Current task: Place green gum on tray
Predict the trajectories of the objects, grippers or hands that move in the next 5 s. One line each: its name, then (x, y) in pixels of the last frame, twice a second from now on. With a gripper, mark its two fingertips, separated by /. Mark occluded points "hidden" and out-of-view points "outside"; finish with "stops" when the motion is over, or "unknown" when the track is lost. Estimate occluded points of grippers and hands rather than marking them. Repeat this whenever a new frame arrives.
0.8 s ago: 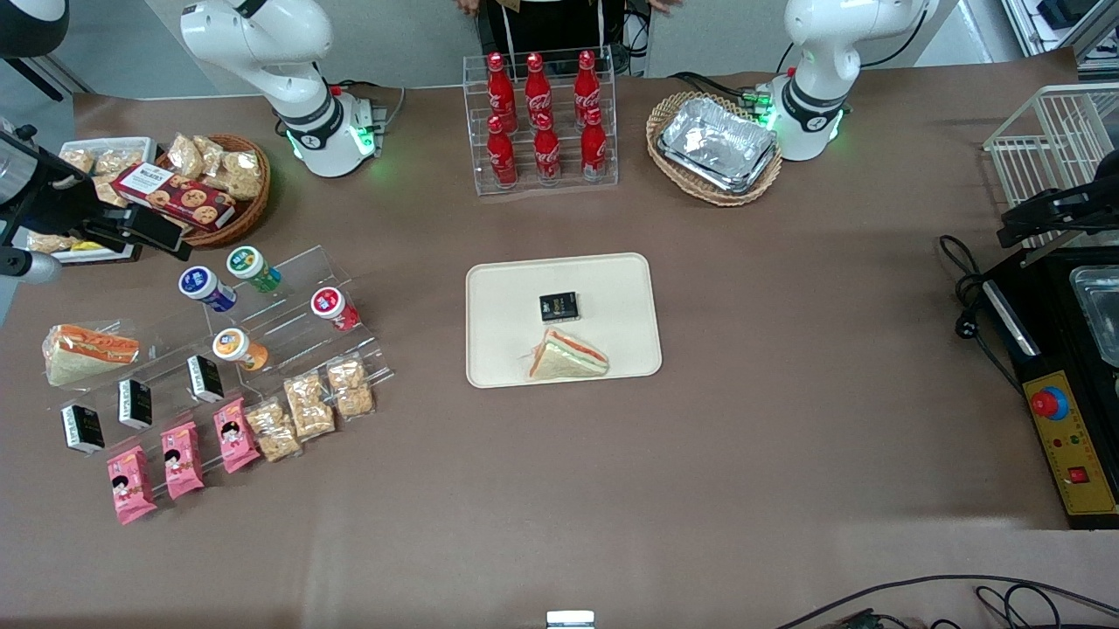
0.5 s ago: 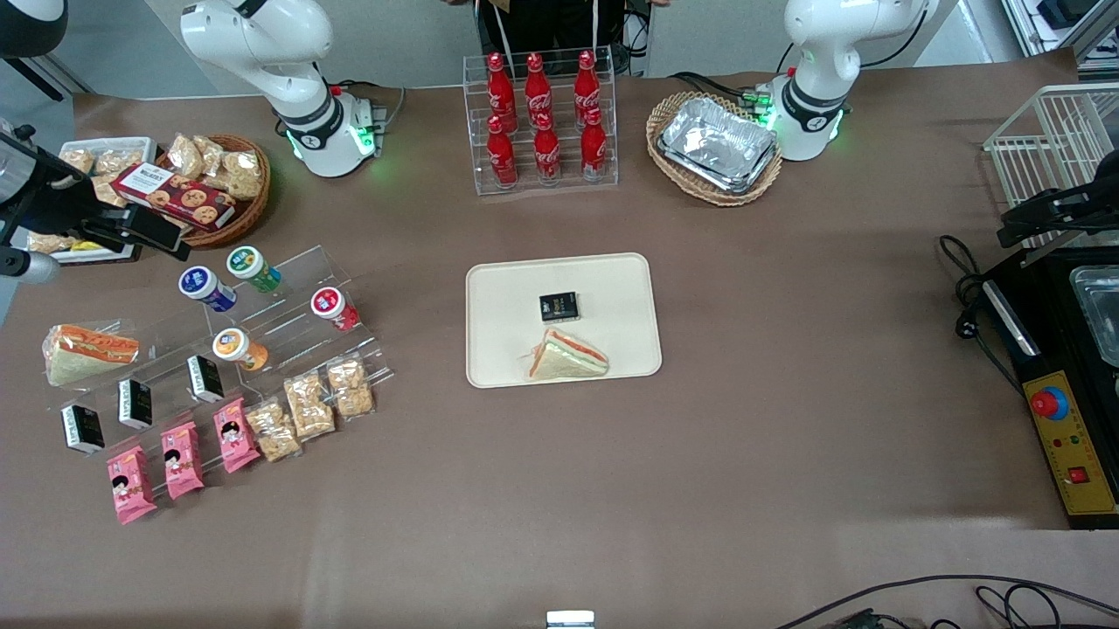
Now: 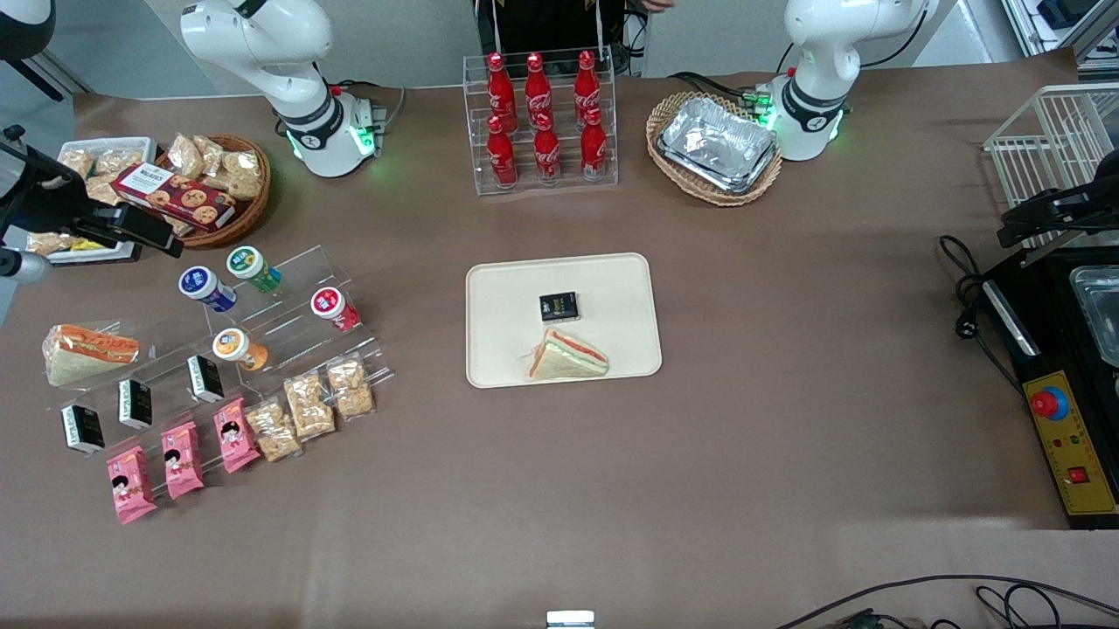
green gum bottle with white lid: (254, 269) (254, 269) (254, 269) (254, 269) (254, 269) (254, 272) (237, 274) (185, 260) (216, 241) (362, 252) (454, 271)
left gripper: (178, 253)/(182, 234) (210, 261)/(217, 243) (242, 269)/(251, 253) (253, 274)/(265, 258) (258, 278)/(271, 261) (257, 280)/(269, 263) (238, 281)/(248, 263) (185, 266)/(195, 248) (216, 247)/(226, 225) (364, 262)/(374, 238) (458, 283)/(470, 261)

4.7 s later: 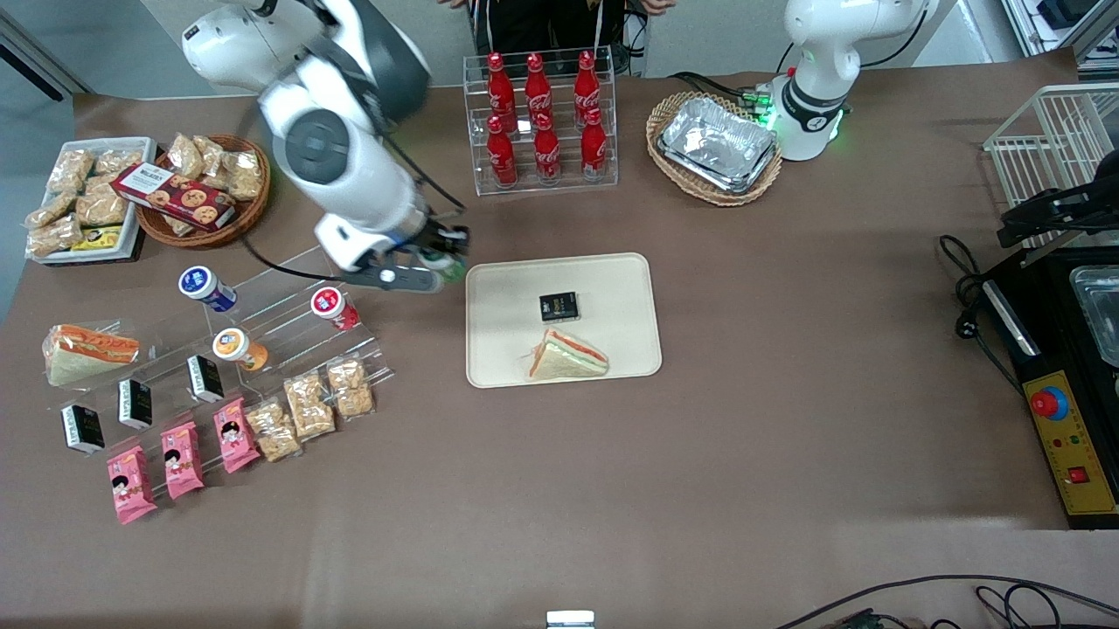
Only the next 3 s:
green gum bottle with white lid: (444, 264) (463, 277) (482, 290) (500, 302) stops
left gripper: (448, 276)/(460, 253) (467, 288)/(480, 267) (486, 301)/(500, 282) (502, 312)/(516, 295) (408, 298)/(419, 281) (313, 283)/(322, 268) (224, 269)/(231, 255)

